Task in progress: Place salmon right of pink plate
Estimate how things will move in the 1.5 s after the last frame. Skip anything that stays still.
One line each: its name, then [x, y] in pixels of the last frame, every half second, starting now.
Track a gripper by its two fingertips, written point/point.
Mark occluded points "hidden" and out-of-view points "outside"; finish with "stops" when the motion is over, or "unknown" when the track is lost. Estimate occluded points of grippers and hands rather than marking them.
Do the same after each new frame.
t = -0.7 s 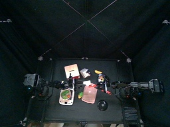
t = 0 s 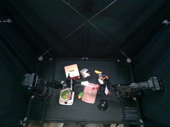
orange-red salmon piece: [96, 88] [100, 94] [101, 95] [102, 96]
robot's right gripper: [97, 91]/[98, 88] [101, 95]/[103, 93] [104, 97]/[105, 95] [102, 97]/[104, 93]

